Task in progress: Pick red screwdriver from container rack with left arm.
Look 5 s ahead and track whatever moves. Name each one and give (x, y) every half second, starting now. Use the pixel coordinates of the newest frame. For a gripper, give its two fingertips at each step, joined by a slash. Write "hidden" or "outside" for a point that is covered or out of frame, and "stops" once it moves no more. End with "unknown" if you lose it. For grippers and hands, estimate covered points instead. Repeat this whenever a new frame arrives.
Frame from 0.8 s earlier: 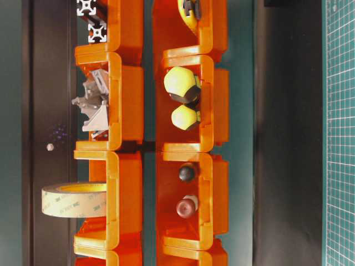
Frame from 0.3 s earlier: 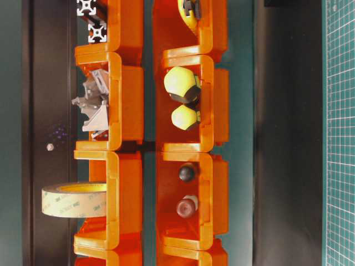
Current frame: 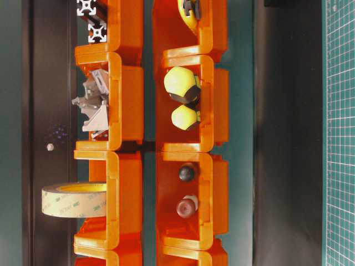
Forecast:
red screwdriver: (188, 206) (188, 206) (188, 206) (188, 206) (188, 206) (188, 206) (189, 205) (190, 209) (192, 229) (190, 222) (189, 215)
black gripper: outside outside (164, 221)/(168, 224) (168, 215)/(172, 218) (163, 211)/(196, 220) (168, 207)/(213, 215) (174, 202)/(208, 208) (173, 198)/(190, 202) (145, 199)/(149, 203) outside outside

